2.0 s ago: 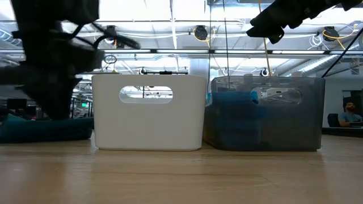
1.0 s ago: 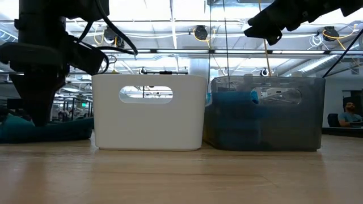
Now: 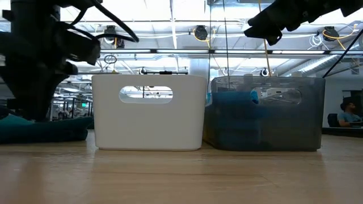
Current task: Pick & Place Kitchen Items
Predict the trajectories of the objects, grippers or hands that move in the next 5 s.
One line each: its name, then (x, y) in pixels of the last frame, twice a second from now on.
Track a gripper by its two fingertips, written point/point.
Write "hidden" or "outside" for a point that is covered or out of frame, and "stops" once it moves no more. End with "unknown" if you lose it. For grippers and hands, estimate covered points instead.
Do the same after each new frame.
folded teal towel: (39, 130) (39, 130) (40, 131) (44, 132) (42, 131) (42, 131) (42, 131) (42, 131) (42, 131) (43, 129) (64, 108)
robot's left gripper: (41, 114)/(35, 115) (38, 122)/(38, 124) (41, 129)/(40, 130) (53, 130)/(47, 130) (50, 108)/(43, 108) (65, 86)/(63, 84) (46, 120)/(48, 115) (35, 129)/(38, 116) (31, 140)/(32, 129) (33, 139)/(33, 139) (56, 98)/(56, 98)

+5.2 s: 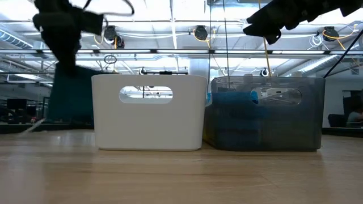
folded teal towel: (78, 95) (115, 70) (131, 68) (140, 68) (142, 71) (143, 76) (144, 82) (151, 80) (164, 76) (192, 70) (208, 82)
robot's left gripper: (74, 77)/(74, 77) (102, 56)/(102, 56) (123, 55)/(123, 55) (125, 55)/(125, 56) (131, 68)/(131, 68) (131, 68)/(130, 68) (131, 68)/(131, 68) (132, 67)/(132, 67) (135, 47)/(135, 47) (131, 40)/(131, 39) (134, 41)/(134, 41)
robot's right gripper: (244, 23)/(240, 32) (239, 13)/(236, 23) (241, 4)/(238, 14) (190, 8)/(191, 17) (139, 45)/(145, 46) (145, 61)/(149, 60) (146, 63)/(147, 62) (147, 61)/(147, 60) (163, 50)/(163, 50) (195, 43)/(195, 43) (212, 67)/(212, 67)

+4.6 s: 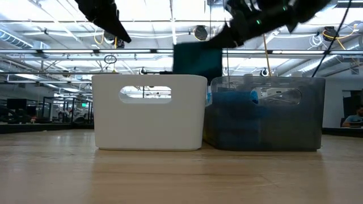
folded teal towel: (197, 69) (211, 86) (217, 98) (221, 108) (221, 114) stops
robot's right gripper: (202, 47)/(202, 47) (212, 62)/(212, 63) (209, 72)/(209, 72) (210, 88)/(210, 88) (204, 95)/(204, 95) (206, 98)/(206, 97) (203, 80)/(207, 79) (203, 61)/(204, 61) (197, 97)/(197, 97) (204, 124)/(204, 124) (197, 98)/(197, 98)

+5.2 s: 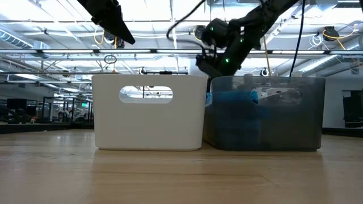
robot's left gripper: (135, 43)/(135, 42) (135, 43)/(135, 42) (135, 43)/(135, 42) (136, 42)/(137, 41) (137, 41)/(137, 40) (138, 40)/(138, 39) (104, 54)/(101, 50) outside outside outside (14, 109)/outside
robot's right gripper: (202, 105)/(202, 105) (210, 116)/(210, 116) (198, 103)/(198, 103) (198, 116)/(198, 116) (205, 100)/(205, 100) (214, 114)/(214, 114) (204, 93)/(204, 93) (195, 79)/(195, 79) (188, 69)/(188, 69) stops

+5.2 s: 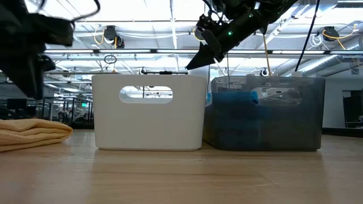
folded yellow towel: (24, 134) (24, 134) (23, 135) (27, 132) (47, 123) (78, 103) (91, 95) (95, 95) (100, 95) (106, 95) (113, 90)
robot's left gripper: (42, 99)/(36, 96) (14, 128)/(2, 113) outside (2, 145)/outside (61, 101)/(61, 101) (94, 59)/(93, 59) (96, 63)/(96, 63) (102, 61)/(102, 61) (107, 60)/(106, 60) (111, 61)/(111, 62) (113, 60)/(113, 61)
robot's right gripper: (187, 69)/(187, 69) (187, 69)/(187, 69) (188, 69)/(188, 69) (188, 69)/(188, 69) (186, 67)/(186, 67) (174, 48)/(176, 51) (141, 31)/(148, 44) (115, 46)/(122, 59) (119, 54)/(126, 64) (121, 57)/(127, 66) (127, 66)/(127, 67)

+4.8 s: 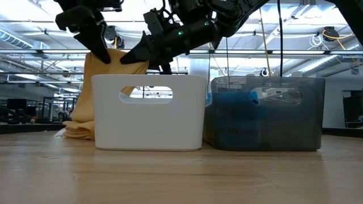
folded yellow towel: (107, 95) (125, 80) (148, 70) (187, 76) (207, 83) (206, 87) (206, 91) (208, 99) (209, 108) (210, 115) (209, 120)
robot's left gripper: (111, 61)/(111, 61) (112, 47)/(110, 45) (119, 13)/(117, 9) (119, 13)/(117, 10) (119, 13)/(116, 10) (121, 12)/(118, 8) stops
robot's right gripper: (125, 63)/(128, 67) (133, 62)/(133, 62) (163, 28)/(163, 28) (203, 30)/(203, 31) (205, 49)/(205, 49) (204, 53)/(203, 53) (201, 24)/(201, 24) (205, 43)/(205, 43) (199, 77)/(199, 77) (200, 102)/(200, 102) (201, 100)/(201, 98)

